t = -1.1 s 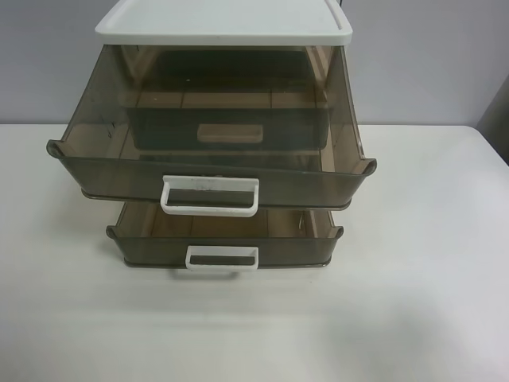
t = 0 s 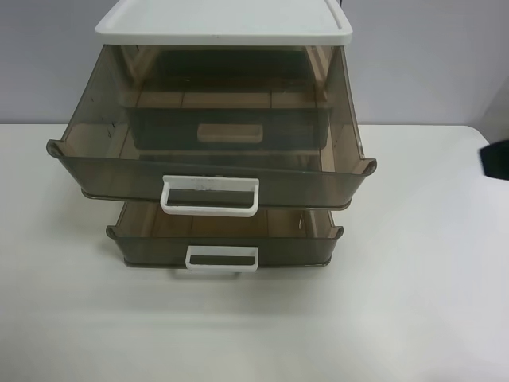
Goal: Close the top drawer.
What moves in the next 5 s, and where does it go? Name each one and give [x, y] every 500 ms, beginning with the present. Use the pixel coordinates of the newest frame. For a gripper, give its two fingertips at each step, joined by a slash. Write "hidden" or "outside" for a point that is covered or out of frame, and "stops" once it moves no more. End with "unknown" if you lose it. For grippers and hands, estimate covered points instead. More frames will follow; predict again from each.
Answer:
translucent brown drawer with white handle: [215, 130] [215, 130] [215, 130] [215, 127] [216, 111] [219, 95] [222, 83] [225, 72] stops
black robot gripper: outside outside [184, 321]/[206, 330] [156, 373]/[175, 374] [167, 334]/[183, 339] [166, 270]/[180, 275] [177, 210]/[189, 217] [192, 155]/[201, 163] [272, 146]/[284, 159] [403, 136]/[418, 158] outside

